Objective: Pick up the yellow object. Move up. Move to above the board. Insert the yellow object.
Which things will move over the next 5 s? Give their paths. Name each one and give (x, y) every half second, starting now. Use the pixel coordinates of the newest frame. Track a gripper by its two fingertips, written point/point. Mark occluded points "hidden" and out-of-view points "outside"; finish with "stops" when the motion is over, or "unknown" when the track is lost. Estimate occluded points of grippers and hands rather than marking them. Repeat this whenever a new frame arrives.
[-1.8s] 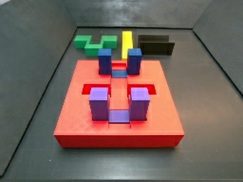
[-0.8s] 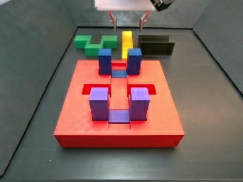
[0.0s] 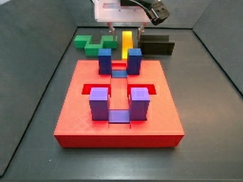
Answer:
yellow bar: (127, 46) (127, 46) (127, 46) (125, 46) (123, 46) (121, 46) (119, 46) (117, 46) (118, 45) hidden hidden
green stepped block: (95, 44) (95, 44) (95, 44) (95, 44) (94, 44) (92, 44) (91, 44) stops
gripper: (138, 40)/(115, 40) (135, 44)/(113, 44) (134, 47)/(112, 46) (131, 49)/(109, 48) (130, 50)/(108, 49) (126, 50)/(112, 50) (124, 50)/(114, 50) (121, 49)/(111, 49) (121, 50)/(111, 49) (121, 37)/(111, 37) outside

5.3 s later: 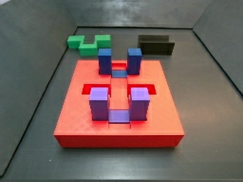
yellow bar: hidden hidden hidden hidden (117, 10) (121, 32) (120, 50) (120, 58) (122, 63) (122, 63) (120, 63)
gripper: outside outside outside outside outside (131, 36)/(110, 36) (129, 52)/(110, 53) (128, 59)/(109, 59) (130, 65)/(112, 65) (130, 66)/(112, 66) (129, 64)/(111, 64)

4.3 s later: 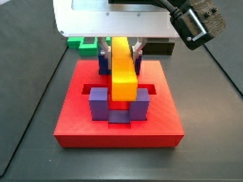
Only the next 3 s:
yellow bar: (123, 64) (121, 62) (119, 65) (118, 68) (118, 74) (118, 81) (118, 88)
gripper: (130, 66)/(112, 66) (129, 64)/(111, 64) (129, 66)/(111, 65) (127, 70)/(109, 69) (128, 73)/(110, 72) (126, 79)/(109, 79) (126, 86)/(109, 85)

